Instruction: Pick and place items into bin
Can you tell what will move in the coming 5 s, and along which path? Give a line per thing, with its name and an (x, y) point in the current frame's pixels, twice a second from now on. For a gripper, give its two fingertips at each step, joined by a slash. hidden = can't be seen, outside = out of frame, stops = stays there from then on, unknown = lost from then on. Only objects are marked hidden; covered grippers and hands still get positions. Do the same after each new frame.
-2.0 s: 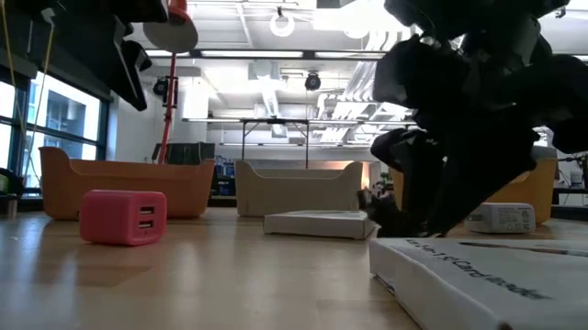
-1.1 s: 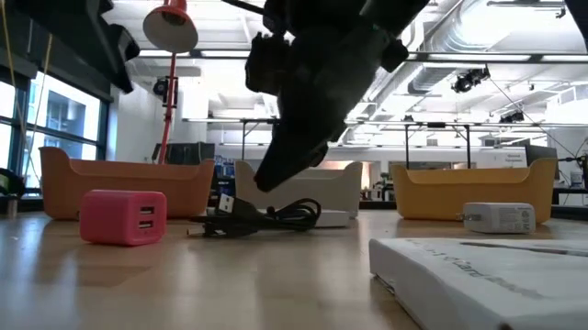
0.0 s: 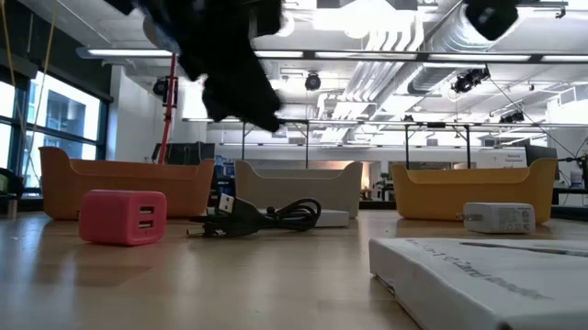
black coiled USB cable: (258, 217) (258, 217) (258, 217) (263, 218) (270, 219) (273, 216) (281, 173) (213, 112) (168, 131) (138, 158) hidden
robot's left gripper: (280, 103)/(281, 83) (282, 130)/(289, 120) (257, 177)/(264, 175) (262, 203)/(270, 204) (265, 200)/(267, 200) (266, 194)/(267, 194) (276, 157)/(276, 156) (208, 88)/(208, 88) (154, 111)/(153, 111) (118, 133)/(117, 135) (133, 132)/(124, 137)
robot's right gripper: outside outside/(503, 7) outside/(497, 14) outside/(495, 15) outside/(495, 15) outside/(496, 17) outside/(495, 18) outside/(495, 18) (485, 1)/(477, 19) (462, 6)/(457, 23) (459, 16)/(453, 33)

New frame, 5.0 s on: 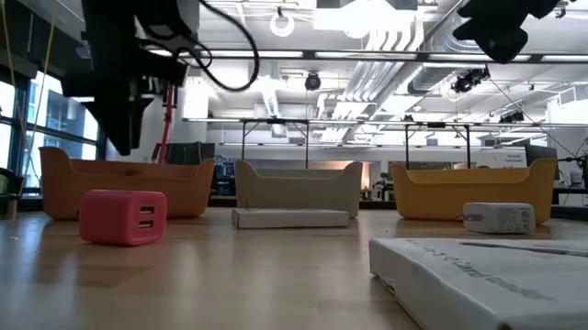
white wall charger: (499, 218) (499, 218) (498, 217) (497, 216) (497, 218) (498, 218) (499, 218) (497, 208) (493, 190) (481, 160) (464, 118)
robot's left gripper: (133, 132)/(124, 137) (198, 72)/(189, 67) (214, 57)/(202, 49) (215, 57)/(203, 48) (223, 51)/(213, 42) stops
robot's right gripper: (459, 16)/(453, 33) (490, 97)/(479, 108) (515, 160)/(496, 164) (523, 205)/(490, 202) (504, 210)/(475, 206) (509, 212)/(476, 210) (515, 232)/(484, 228) (515, 230)/(490, 229) (515, 223)/(490, 223) (484, 166)/(467, 172) (464, 119)/(460, 124)

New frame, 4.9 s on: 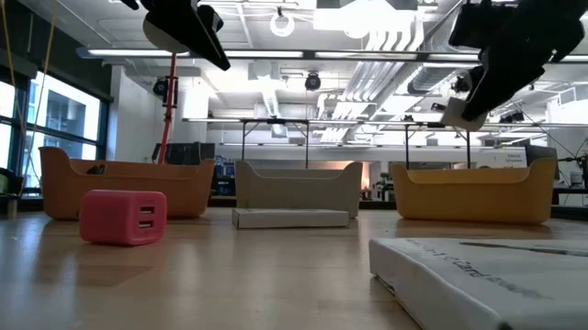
white wall charger: (464, 115) (466, 130) (458, 159) (460, 181) hidden hidden hidden hidden hidden hidden hidden
pink USB charger: (123, 217) (123, 217) (123, 217) (123, 217) (123, 217) (123, 217) (123, 217) (123, 217) (129, 218) (192, 218) (343, 218)
robot's left gripper: (227, 50)/(217, 42) (233, 46)/(225, 39) (235, 46)/(228, 40) (235, 46)/(228, 40) (234, 46)/(227, 40) (234, 46)/(227, 40) (179, 23)/outside (125, 105)/(68, 90) (112, 181)/(64, 177) (177, 187)/(161, 184) (209, 190)/(196, 184)
robot's right gripper: (462, 119)/(456, 125) (465, 135)/(464, 136) (454, 163)/(455, 163) (458, 193)/(462, 190) (458, 194)/(464, 192) (452, 191)/(458, 189) (425, 127)/(428, 133) (425, 80)/(421, 94) (437, 76)/(430, 91) (451, 83)/(442, 97) (497, 91)/(483, 104)

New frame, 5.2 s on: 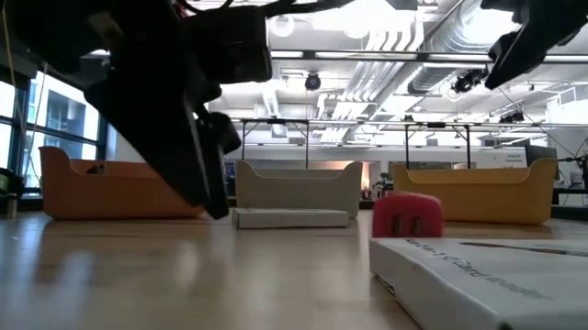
pink USB charger: (407, 219) (413, 222) (478, 222) (504, 222) (504, 222) (504, 222) (504, 222) (505, 222) (505, 222) (457, 219) (456, 219)
robot's left gripper: (225, 183)/(207, 165) (359, 163)/(361, 150) (434, 181)/(439, 179) (441, 133)/(441, 133) (256, 78)/(256, 78) (201, 56)/(201, 56) (185, 79)/(185, 79) (201, 73)/(201, 73) (204, 72)/(204, 72) stops
robot's right gripper: (499, 73)/(486, 88) (517, 42)/(494, 65) (523, 47)/(500, 70) (568, 6)/(527, 44) outside/(487, 37) (517, 108)/(459, 139) (540, 155)/(462, 166) (566, 217)/(476, 214) (530, 216)/(469, 216) (464, 219)/(442, 218) (470, 223)/(445, 223)

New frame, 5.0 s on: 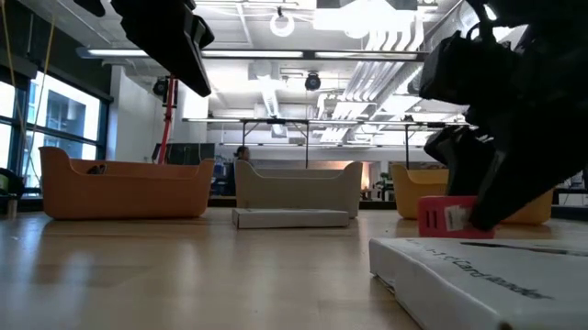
pink USB charger: (456, 219) (449, 218) (446, 218) (445, 218) (447, 218) (445, 173) (455, 178) (471, 202) (478, 211) stops
robot's left gripper: (206, 72)/(206, 72) (207, 73)/(207, 73) (207, 73)/(207, 73) (207, 73)/(207, 73) (207, 73)/(207, 73) (207, 73)/(207, 73) (210, 72)/(210, 72) (213, 71)/(213, 71) (222, 64)/(222, 64) (222, 64)/(222, 64) (218, 60)/(218, 60)
robot's right gripper: (470, 223)/(445, 223) (450, 219)/(428, 221) (449, 218)/(432, 220) (450, 218)/(432, 220) (449, 217)/(433, 221) (450, 180)/(437, 187) (453, 112)/(450, 117) (462, 108)/(459, 113) (466, 166)/(464, 167) (477, 185)/(474, 183) (486, 188)/(482, 187)

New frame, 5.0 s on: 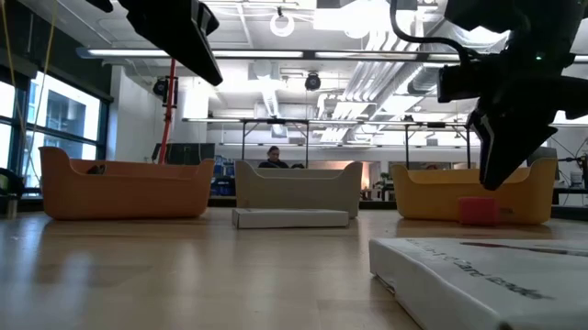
pink USB charger: (478, 211) (478, 211) (478, 211) (476, 210) (475, 210) (486, 211) (488, 211) (488, 211) (488, 211) (491, 211) (494, 212)
robot's right gripper: (486, 188)/(482, 187) (470, 188)/(468, 187) (474, 202)/(470, 201) (468, 191)/(465, 190) (468, 199)/(465, 197) (475, 204)/(472, 203) (479, 178)/(475, 179) (475, 179)/(471, 178) (479, 194)/(473, 194) (497, 201)/(483, 201) (474, 172)/(472, 176)

